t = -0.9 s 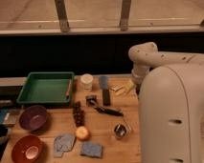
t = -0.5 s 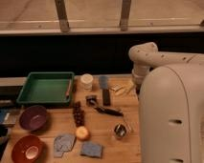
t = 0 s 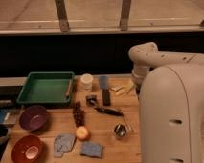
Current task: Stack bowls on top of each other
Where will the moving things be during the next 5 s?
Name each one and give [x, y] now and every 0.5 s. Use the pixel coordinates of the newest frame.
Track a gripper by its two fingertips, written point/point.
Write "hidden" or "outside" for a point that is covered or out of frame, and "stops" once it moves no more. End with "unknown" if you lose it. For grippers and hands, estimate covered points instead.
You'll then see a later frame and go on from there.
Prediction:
robot's right gripper: [128, 94]/[148, 88] [128, 94]/[148, 88] [128, 94]/[148, 88] [126, 92]/[145, 86] [104, 93]/[121, 83] [84, 104]/[100, 88] [83, 105]/[99, 88] [76, 110]/[89, 91] [48, 129]/[60, 105] [45, 133]/[57, 108] [32, 139]/[46, 115]

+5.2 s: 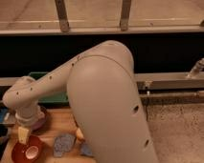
red bowl: [27, 150] [27, 150] [27, 150] [26, 153] [23, 157] [23, 159] [20, 152] [23, 132] [20, 119] [21, 117] [31, 116]
robot's right gripper: [25, 143]/[40, 119] [24, 144]/[39, 120] [26, 152]/[42, 128] [26, 157]/[38, 139] [30, 151]/[33, 147] [29, 149]/[30, 148] [26, 141]/[27, 139] [30, 121]/[30, 120] [24, 109]/[24, 107] [22, 113]/[29, 102] [30, 115]/[41, 98]

